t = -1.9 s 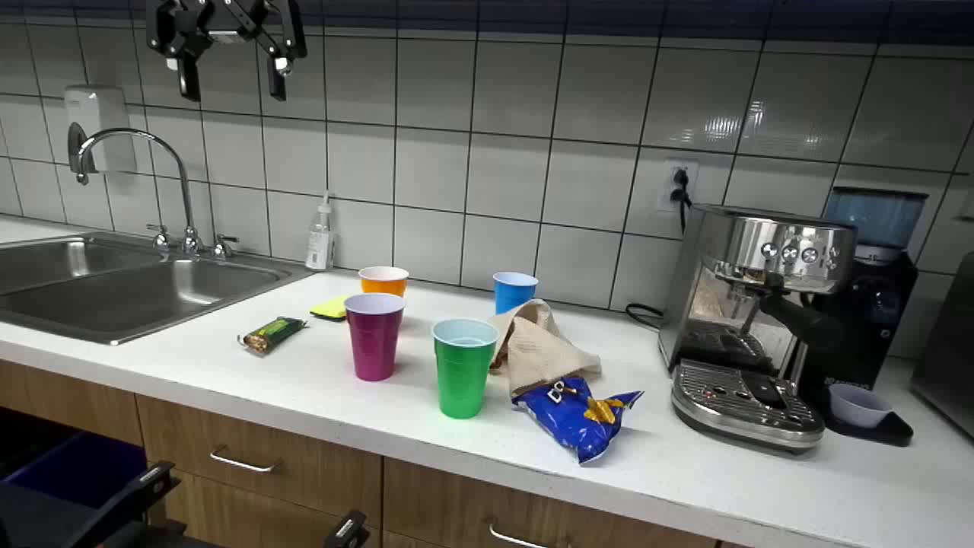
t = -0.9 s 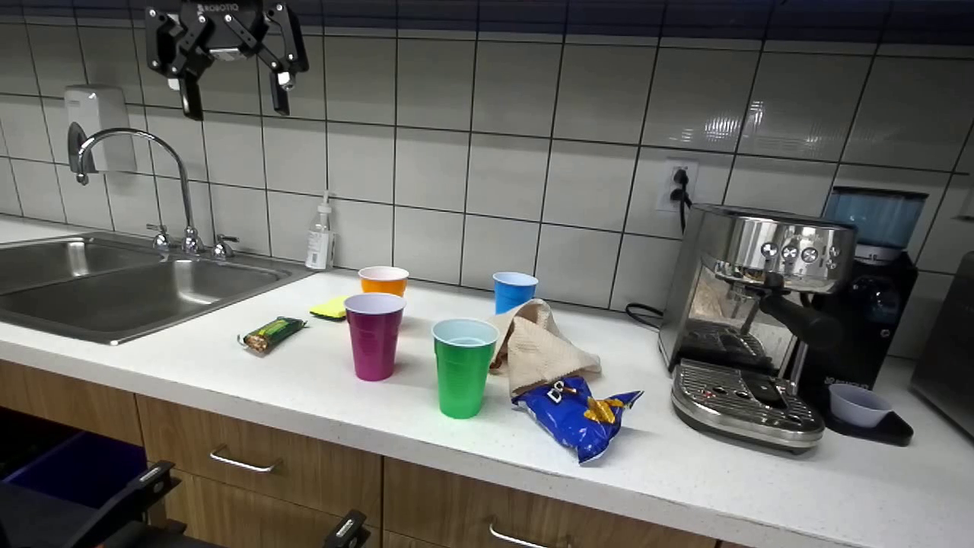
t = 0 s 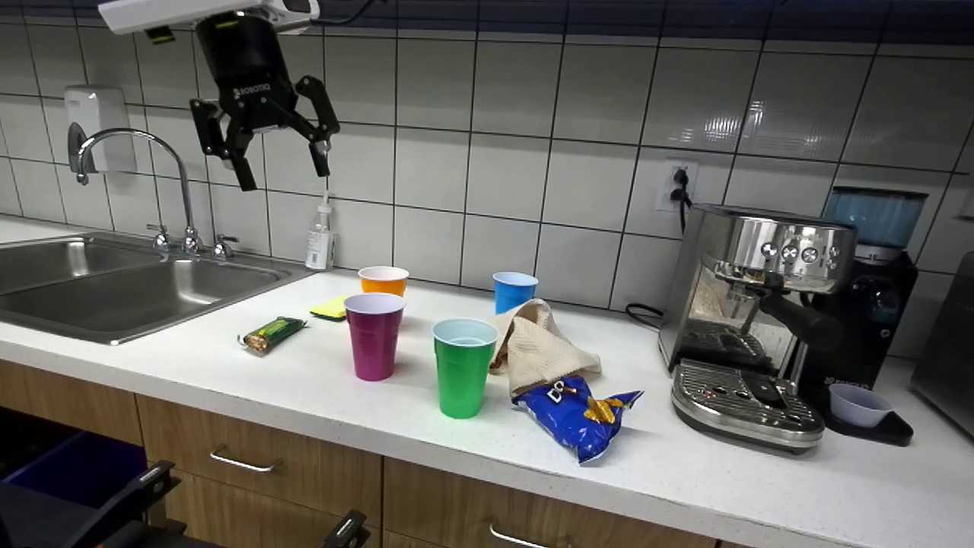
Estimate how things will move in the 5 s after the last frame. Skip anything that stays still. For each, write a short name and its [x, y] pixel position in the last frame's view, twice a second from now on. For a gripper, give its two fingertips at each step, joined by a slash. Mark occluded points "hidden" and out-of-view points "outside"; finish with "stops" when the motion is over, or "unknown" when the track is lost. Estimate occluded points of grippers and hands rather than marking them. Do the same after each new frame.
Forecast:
gripper: [322, 175]/[252, 189] [364, 194]/[299, 207] [392, 218]/[331, 228] [426, 236]/[369, 246] [455, 254]/[403, 261] [480, 266]/[432, 272] [497, 265]/[452, 270] [510, 272]/[468, 274] [516, 280]/[476, 280] [511, 292]/[484, 291] [503, 293]/[500, 293]

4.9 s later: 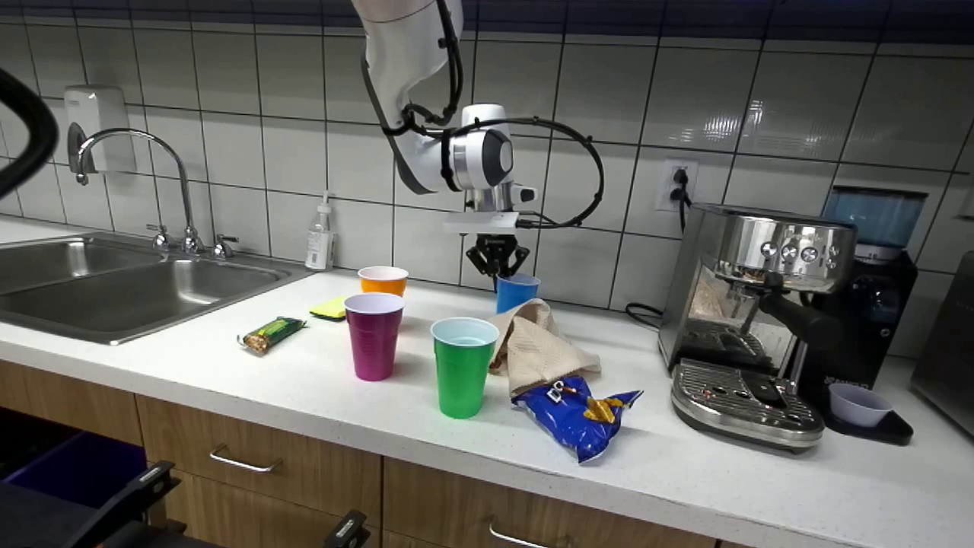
blue plastic cup: [514, 303] [509, 301] [491, 292] [474, 285] [463, 287] [457, 282] [450, 277] [449, 267] [453, 257] [454, 261] [457, 271]
gripper: [504, 294]/[499, 293] [496, 290]/[495, 290] [477, 277]/[476, 277] [460, 275]/[459, 275] [449, 276]/[448, 276] [442, 272]/[441, 272] [436, 263]/[435, 263] [432, 254]/[431, 254] [435, 243]/[434, 243] [432, 239]/[431, 239] [435, 255]/[434, 255]

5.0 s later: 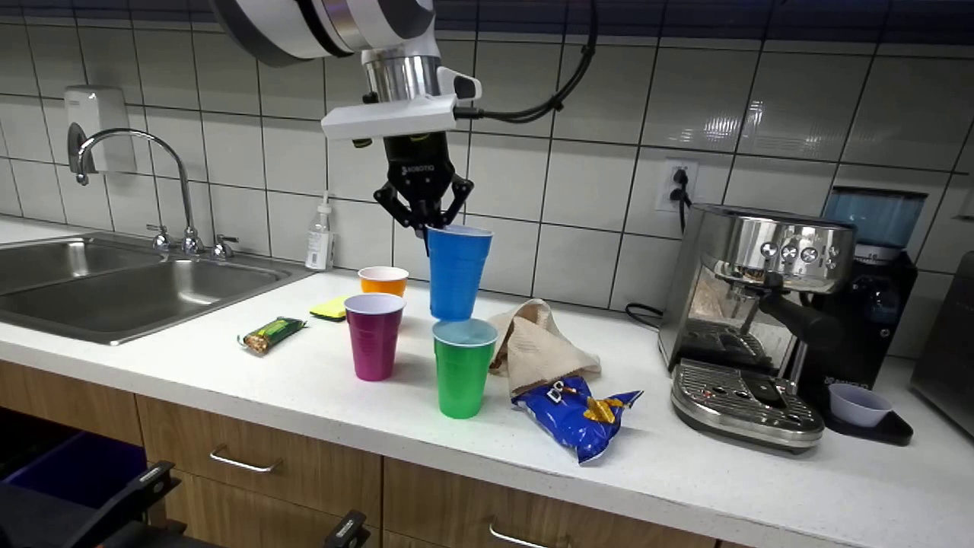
blue plastic cup: [457, 271] [463, 285] [469, 294] [470, 305] [472, 317] [474, 320] [472, 322] [469, 325] [469, 326] [468, 329] [466, 344]
gripper: [435, 255]/[434, 255] [441, 267]/[440, 267] [447, 274]/[445, 274] [443, 290]/[442, 290] [449, 301]/[448, 301] [455, 302]/[454, 302] [450, 302]/[449, 303] [448, 303]/[446, 304] [448, 304]/[447, 305] [445, 309]/[444, 309] [449, 310]/[440, 310]

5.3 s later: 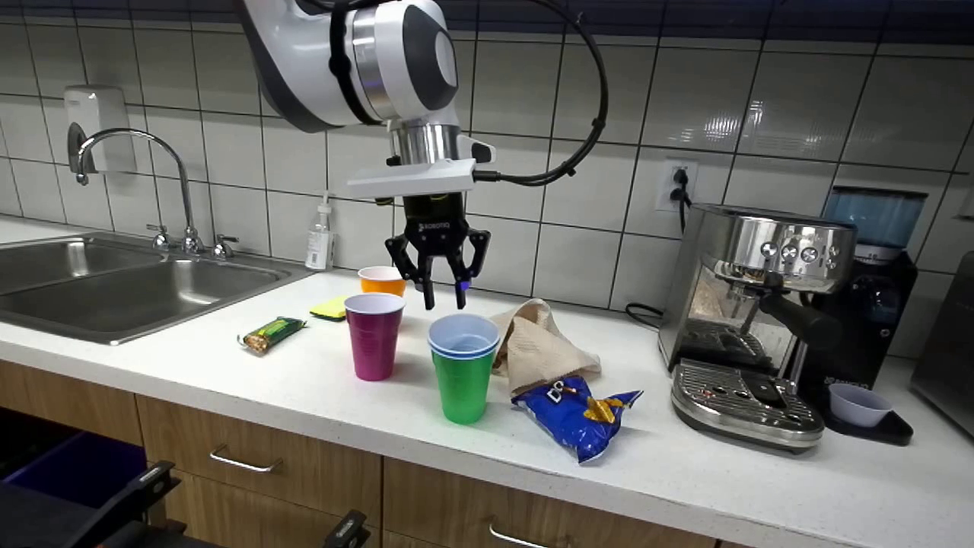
purple plastic cup: [374, 335] [374, 335] [374, 335] [374, 335] [374, 335] [374, 335] [374, 334] [375, 331] [384, 301] [394, 272] [413, 261]
gripper: [459, 307]/[432, 309] [472, 299]/[412, 301] [445, 294]/[386, 292] [430, 290]/[373, 286] [427, 304]/[370, 299] [425, 321]/[371, 316] [411, 328]/[389, 326] [399, 323]/[397, 323] [405, 297]/[402, 297] [418, 261]/[415, 260] [437, 246]/[434, 246]

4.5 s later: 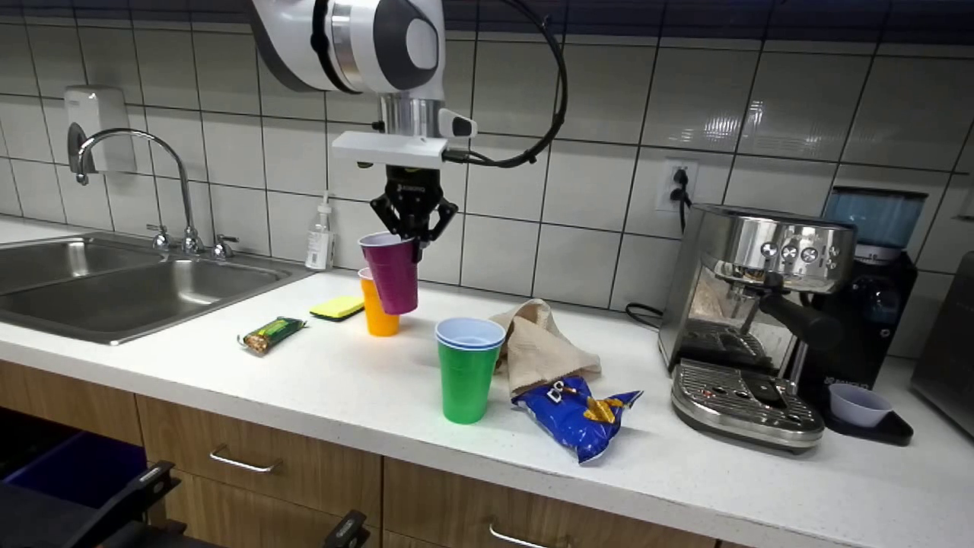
purple plastic cup: [393, 272] [411, 262] [430, 254] [450, 263] [458, 273] [459, 289] [462, 308] [465, 328] [467, 344] [468, 351] [469, 355]
gripper: [417, 263]/[415, 262] [435, 246]/[433, 246] [457, 244]/[454, 244] [478, 257]/[475, 256] [486, 266]/[483, 265] [485, 280]/[482, 279] [492, 289]/[489, 289] [498, 298]/[495, 298] [506, 310]/[486, 303] [518, 298]/[466, 281] [488, 270]/[435, 256]

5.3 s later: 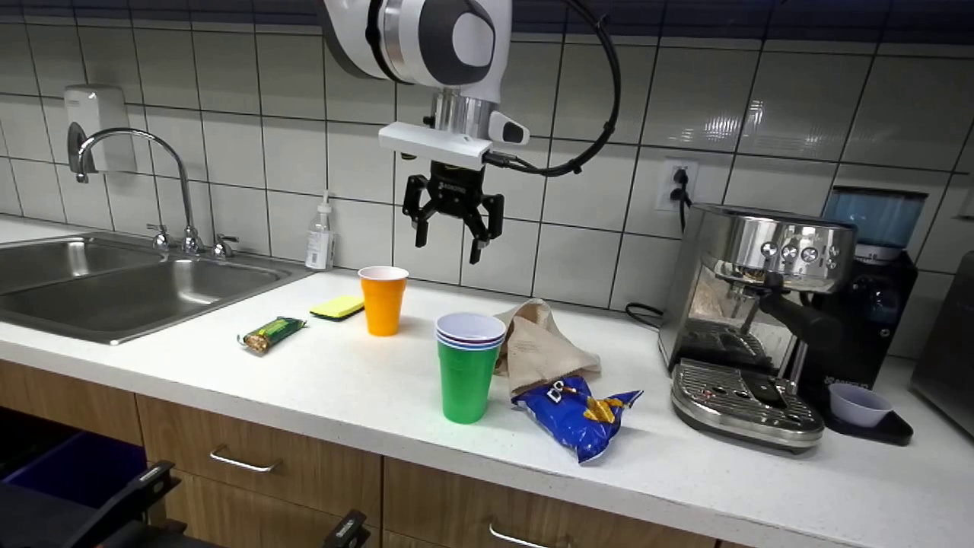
gripper: [473, 263]/[422, 249] [455, 259]/[406, 246] [436, 264]/[389, 252] [429, 275]/[383, 264] [428, 278]/[382, 270] [422, 284]/[377, 278] [416, 294]/[384, 290] [405, 298]/[400, 297] [407, 292]/[406, 292] [405, 287]/[404, 287] [404, 271]/[403, 270]

